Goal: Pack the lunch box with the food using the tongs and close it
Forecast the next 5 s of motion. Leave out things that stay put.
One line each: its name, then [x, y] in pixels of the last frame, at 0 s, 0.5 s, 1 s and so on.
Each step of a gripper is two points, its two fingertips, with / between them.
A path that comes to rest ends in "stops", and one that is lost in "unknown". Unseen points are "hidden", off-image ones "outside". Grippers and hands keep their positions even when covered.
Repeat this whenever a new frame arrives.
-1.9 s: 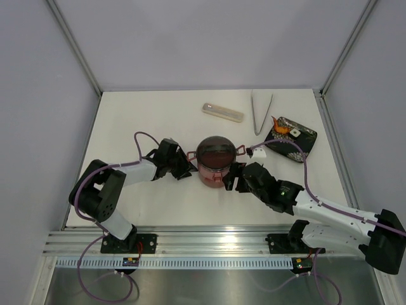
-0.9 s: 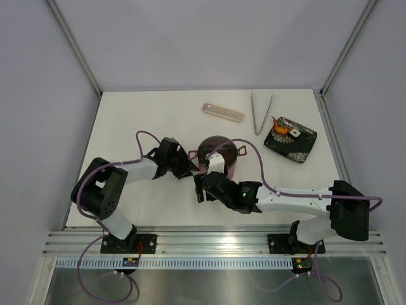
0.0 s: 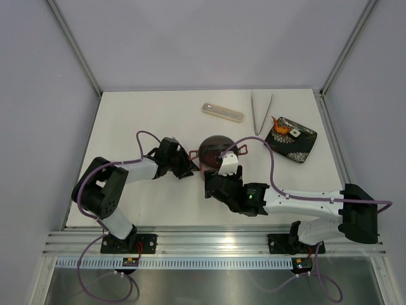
robot's left gripper: [193, 173]/[199, 169] [194, 173]/[199, 169] [194, 173]/[199, 169] [194, 173]/[199, 169] [192, 173]/[198, 169] [181, 169]/[188, 165] [178, 172]/[184, 168] [177, 172]/[183, 168] [176, 171]/[182, 167] [175, 171]/[181, 167] [176, 173]/[177, 172]
robot's right gripper: [207, 183]/[227, 180] [200, 184]/[220, 179] [193, 184]/[212, 178] [192, 184]/[211, 178] [197, 177]/[216, 174] [197, 181]/[216, 177] [190, 181]/[209, 176] [190, 179]/[209, 174] [186, 179]/[205, 174] [184, 185]/[203, 179] [190, 176]/[209, 171]

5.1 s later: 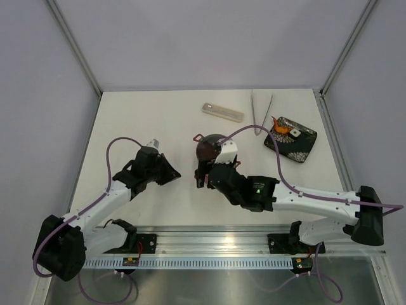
pink lunch box with dark lid: [216, 159] [216, 159] [216, 159] [216, 159] [216, 159] [220, 157] [223, 154] stops
robot's left gripper: [179, 175]/[180, 174] [192, 178]/[192, 178] [197, 180]/[197, 180] [189, 182]/[189, 182] [196, 175]/[196, 175] [201, 172]/[201, 172] [204, 170]/[204, 170] [206, 167]/[206, 167] [206, 166]/[206, 166] [196, 166]/[196, 166] [206, 173]/[206, 173]
robot's right gripper: [197, 171]/[216, 167] [239, 143]/[258, 147] [249, 139]/[268, 144] [248, 140]/[267, 145] [247, 141]/[265, 146] [248, 140]/[265, 146] [253, 140]/[265, 146] [242, 145]/[243, 145] [239, 148]/[240, 149] [238, 146]/[239, 146] [237, 145]/[238, 145]

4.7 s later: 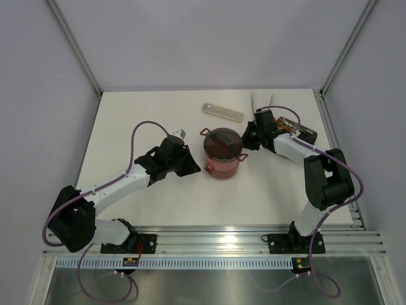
pink lunch box with dark lid: [223, 153] [223, 153] [220, 153] [210, 146] [210, 146] [209, 147] [204, 155] [198, 164] [195, 168] stops
robot's left gripper: [200, 169]/[200, 169] [208, 173]/[208, 173] [207, 174]/[207, 174] [200, 169]/[200, 169] [179, 157]/[179, 157] [172, 157]/[172, 157] [172, 157]/[172, 157] [172, 160]/[172, 160] [164, 161]/[164, 161] [164, 169]/[164, 169] [168, 168]/[168, 168]
robot's right gripper: [238, 144]/[238, 145] [238, 145]/[238, 146] [237, 152]/[238, 152] [222, 164]/[223, 164] [237, 142]/[238, 143] [218, 131]/[219, 132] [217, 143]/[218, 143] [213, 158]/[213, 158] [225, 160]/[229, 162] [221, 168]/[229, 169] [216, 169]/[224, 171]

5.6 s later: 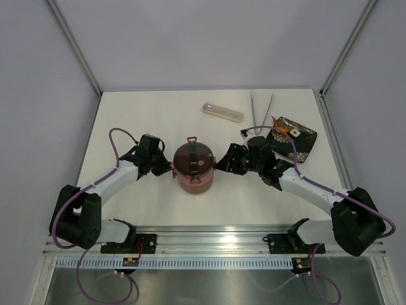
robot's left gripper: [171, 167]/[171, 167] [171, 167]/[171, 167] [171, 167]/[171, 167] [166, 168]/[166, 168] [164, 179]/[164, 179] [172, 179]/[172, 179] [174, 174]/[174, 174] [177, 169]/[177, 169] [179, 163]/[179, 163] [168, 159]/[168, 159] [165, 167]/[165, 167]
robot's right gripper: [216, 166]/[223, 168] [218, 163]/[225, 165] [223, 166]/[231, 169] [229, 163]/[229, 163] [220, 152]/[220, 152] [219, 159]/[219, 159] [216, 161]/[216, 161] [218, 163]/[218, 163] [222, 166]/[222, 166] [230, 164]/[230, 164] [227, 168]/[227, 168]

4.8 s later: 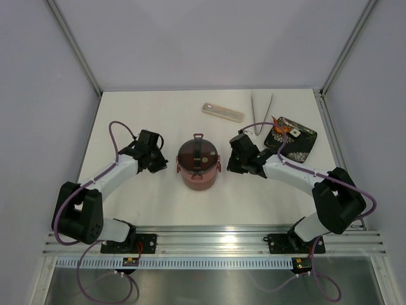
robot's left gripper: [165, 166]/[165, 166] [172, 167]/[172, 167] [175, 168]/[175, 168] [166, 166]/[166, 166] [179, 168]/[179, 168] [171, 165]/[171, 165] [172, 167]/[172, 167] [172, 165]/[172, 165] [183, 133]/[183, 133] [206, 143]/[206, 143] [209, 144]/[209, 144]
robot's right gripper: [229, 168]/[229, 168] [219, 168]/[219, 168] [221, 170]/[221, 170] [228, 167]/[228, 167] [221, 172]/[221, 172] [232, 163]/[232, 163] [227, 164]/[227, 164] [225, 164]/[225, 164] [227, 164]/[227, 164] [244, 162]/[244, 162] [244, 163]/[244, 163]

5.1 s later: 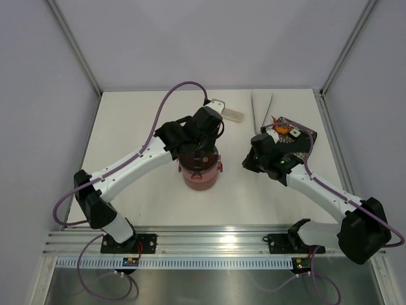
pink lunch box with dark lid: [199, 164] [199, 164] [199, 164] [199, 163] [199, 162] [199, 162] [198, 161] [192, 160] [181, 158] stops
robot's left gripper: [211, 142]/[211, 142] [211, 150]/[211, 150] [212, 151]/[212, 151] [212, 150]/[212, 150] [215, 150]/[215, 150] [216, 149]/[216, 149] [217, 149]/[217, 149] [217, 149]/[217, 149] [203, 172]/[203, 172] [209, 155]/[209, 155] [152, 128]/[152, 128]
robot's right gripper: [244, 163]/[244, 163] [244, 164]/[244, 164] [242, 164]/[242, 164] [225, 169]/[225, 169] [228, 164]/[228, 164] [222, 169]/[222, 169] [223, 166]/[223, 166] [219, 167]/[219, 167] [226, 164]/[226, 164] [232, 170]/[232, 170] [221, 170]/[221, 170]

